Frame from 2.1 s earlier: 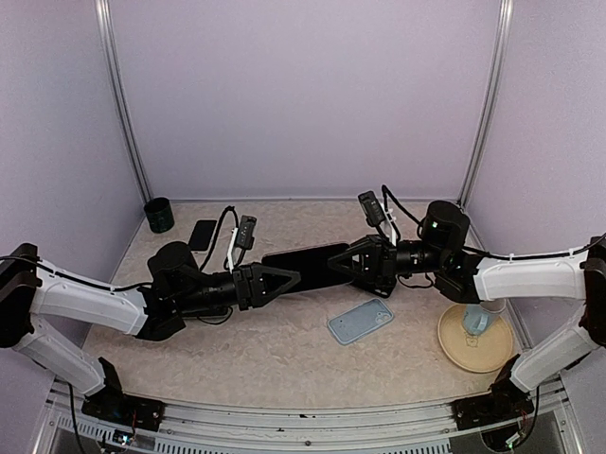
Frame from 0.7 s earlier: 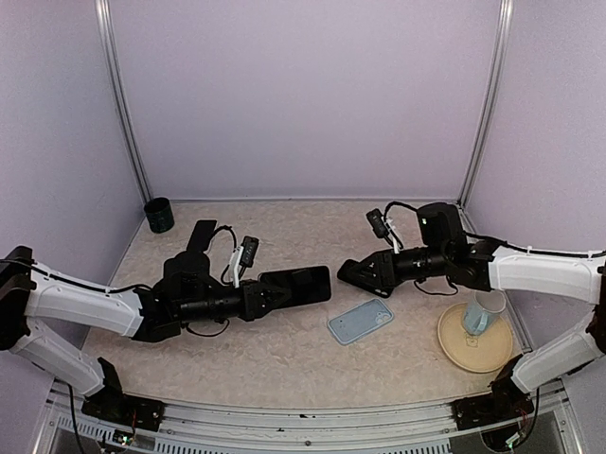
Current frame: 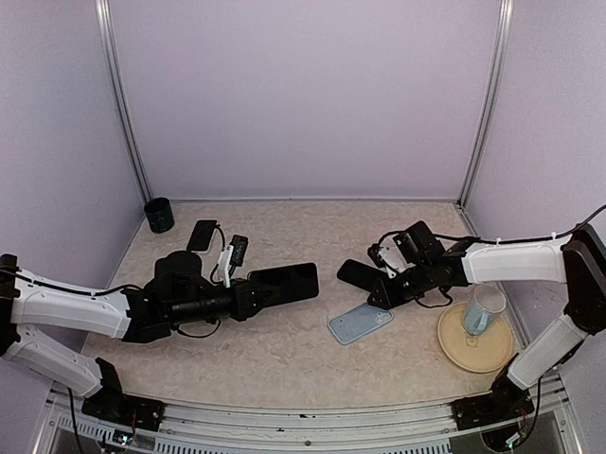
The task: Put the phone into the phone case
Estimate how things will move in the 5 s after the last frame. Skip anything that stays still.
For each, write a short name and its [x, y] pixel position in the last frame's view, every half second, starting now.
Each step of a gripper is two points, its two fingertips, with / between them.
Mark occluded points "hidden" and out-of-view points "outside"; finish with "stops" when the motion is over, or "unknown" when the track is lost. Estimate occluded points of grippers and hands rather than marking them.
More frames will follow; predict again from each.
black smartphone: [283, 286] [283, 286] [282, 287] [282, 288] [278, 289] [266, 289] [260, 288] [270, 287] [282, 288] [293, 284] [300, 289]
light blue phone case: [361, 322] [361, 322] [361, 322] [361, 322] [357, 317] [341, 312] [313, 307] stops
robot's left gripper: [277, 291]/[278, 291] [277, 291]/[278, 292] [276, 292]/[278, 293] [276, 293]/[277, 294] [273, 294]/[274, 294] [261, 295]/[263, 295] [254, 294]/[256, 294] [263, 289]/[265, 289] [276, 295]/[278, 295] [287, 290]/[289, 289] [294, 293]/[295, 293]
robot's right gripper: [370, 301]/[377, 299] [375, 308]/[381, 306] [379, 304]/[386, 302] [381, 306]/[388, 304] [382, 306]/[383, 306] [369, 305]/[370, 305] [340, 299]/[345, 300] [330, 297]/[346, 297] [336, 289]/[370, 287] [337, 286]/[368, 284] [333, 283]/[359, 282]

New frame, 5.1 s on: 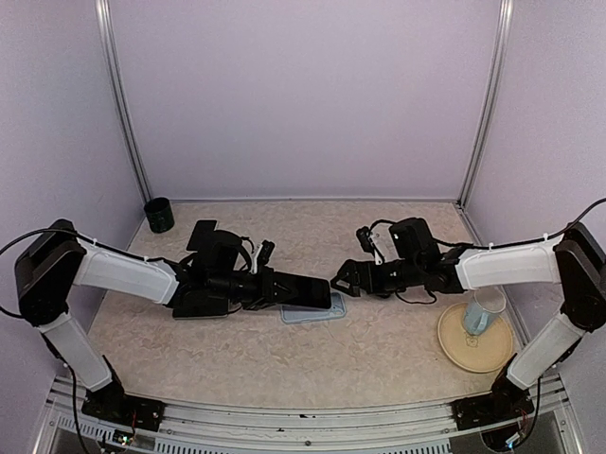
robot's left gripper: [294, 294]/[296, 293] [300, 293]/[301, 292] [300, 299]/[301, 298] [301, 301]/[302, 299] [303, 301]/[304, 300] [303, 300]/[304, 299] [304, 302]/[305, 301] [304, 301]/[305, 300] [302, 302]/[303, 301] [302, 293]/[303, 292] [305, 293]/[305, 292]
robot's right gripper: [333, 283]/[359, 282] [330, 287]/[355, 286] [328, 285]/[352, 285] [329, 298]/[352, 298] [325, 306]/[348, 306] [319, 307]/[342, 306] [317, 307]/[341, 305] [317, 308]/[341, 305] [319, 307]/[342, 304] [324, 303]/[346, 303] [320, 298]/[335, 301]

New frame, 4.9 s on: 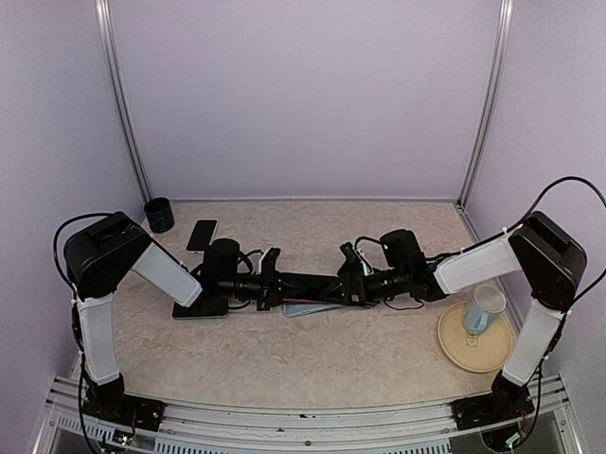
black smartphone: [310, 288] [311, 286] [313, 285] [314, 284] [315, 281] [316, 280] [320, 280] [325, 287] [329, 294] [330, 297] [330, 300]
light blue phone case: [314, 299] [316, 298] [317, 296] [317, 292] [316, 288] [317, 283] [320, 281] [325, 287] [329, 294] [330, 297] [330, 300]
robot's left gripper: [304, 292]/[304, 291] [306, 294]/[307, 292] [307, 291]/[308, 290] [308, 290]/[309, 288] [307, 293]/[308, 289] [304, 287]/[307, 280] [291, 281]/[298, 272] [279, 278]/[291, 268] [283, 280]/[295, 274] [297, 290]/[302, 289] [301, 293]/[302, 293]
robot's right gripper: [321, 297]/[338, 299] [318, 298]/[329, 303] [320, 290]/[327, 296] [324, 289]/[326, 293] [324, 288]/[325, 290] [325, 283]/[325, 284] [329, 283]/[330, 284] [337, 286]/[338, 286] [342, 297]/[342, 296] [344, 304]/[343, 302] [345, 306]/[344, 304]

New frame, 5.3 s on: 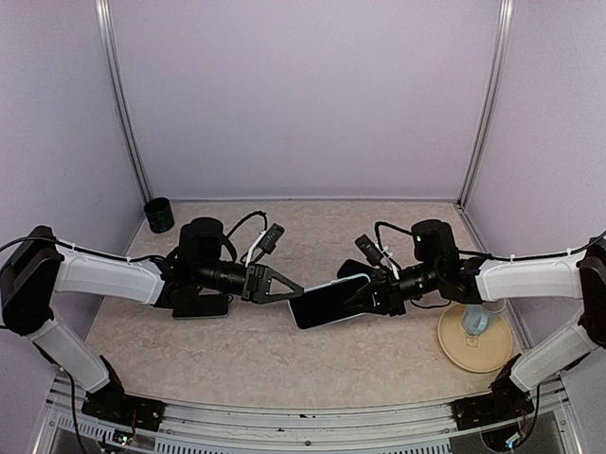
black smartphone: [330, 302] [327, 300] [327, 300] [329, 299] [332, 291] [331, 282] [329, 277] [331, 278] [335, 280] stops
light blue phone case: [330, 302] [327, 300] [327, 300] [329, 299] [332, 291] [331, 282] [329, 277] [331, 278] [335, 280] stops
robot's left gripper: [301, 292]/[302, 292] [294, 290]/[298, 293] [295, 294]/[298, 296] [296, 292]/[296, 292] [292, 288]/[298, 292] [294, 289]/[300, 290] [300, 293]/[302, 294] [301, 294]/[301, 294] [295, 297]/[296, 298] [290, 282]/[293, 284] [299, 284]/[304, 285]
robot's right gripper: [344, 306]/[344, 304] [340, 302]/[340, 300] [342, 304]/[341, 302] [344, 303]/[344, 301] [345, 294]/[345, 292] [345, 287]/[345, 285] [342, 280]/[341, 279] [342, 280]/[342, 279] [348, 284]/[348, 282] stops

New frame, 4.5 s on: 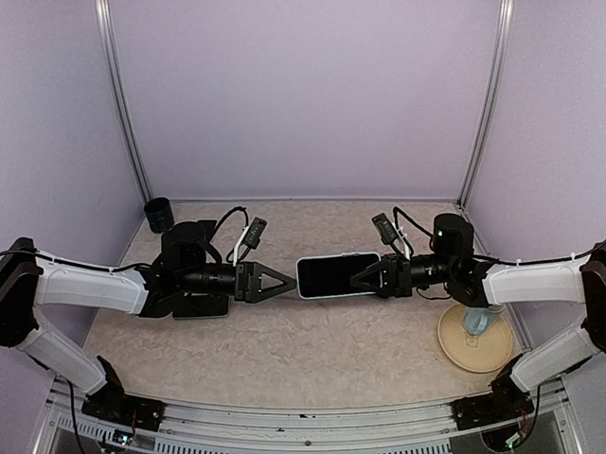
black smartphone: [339, 275] [338, 276] [337, 276] [335, 275] [334, 281] [327, 295] [318, 300] [315, 297] [317, 296] stops
light blue phone case: [339, 275] [338, 276] [337, 276] [335, 275] [334, 281] [327, 295] [318, 300] [315, 297] [317, 296] stops
robot's left gripper: [290, 282]/[294, 284] [300, 287]/[305, 288] [304, 294]/[305, 295] [300, 293]/[300, 294] [279, 267]/[280, 270] [292, 262]/[300, 267] [303, 263]/[325, 285] [285, 262]/[313, 288] [271, 267]/[293, 281] [275, 278]/[290, 290] [283, 281]/[292, 289]
robot's right gripper: [351, 280]/[351, 279] [349, 283]/[349, 282] [349, 283]/[348, 282] [350, 279]/[349, 278] [352, 282]/[351, 281] [340, 301]/[339, 299] [327, 304]/[327, 303] [326, 302]/[327, 302] [331, 300]/[331, 299] stops

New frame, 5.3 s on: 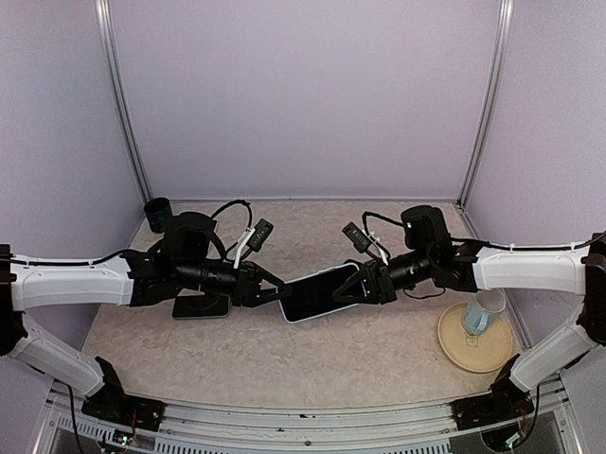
black smartphone: [321, 293] [325, 291] [333, 281] [337, 280] [332, 285] [330, 278] [329, 268] [327, 265] [327, 270] [327, 274] [328, 279]
light blue phone case: [321, 293] [325, 291] [333, 281] [337, 280] [332, 285] [330, 278] [329, 268] [327, 265] [327, 270] [327, 274] [328, 279]
robot's left gripper: [287, 287]/[290, 291] [290, 286]/[291, 287] [285, 282]/[286, 285] [270, 264]/[285, 278] [271, 253]/[300, 284] [262, 267]/[293, 293] [281, 271]/[299, 288] [295, 283]/[304, 291] [298, 287]/[299, 288] [285, 279]/[294, 293] [275, 270]/[300, 304]
robot's right gripper: [334, 295]/[334, 294] [341, 292]/[340, 291] [343, 288]/[342, 286] [351, 281]/[351, 280] [344, 288]/[344, 287] [342, 284]/[342, 283] [342, 271]/[342, 270] [340, 270]/[340, 269] [341, 274]/[340, 273] [341, 275]/[341, 273] [341, 284]/[341, 283]

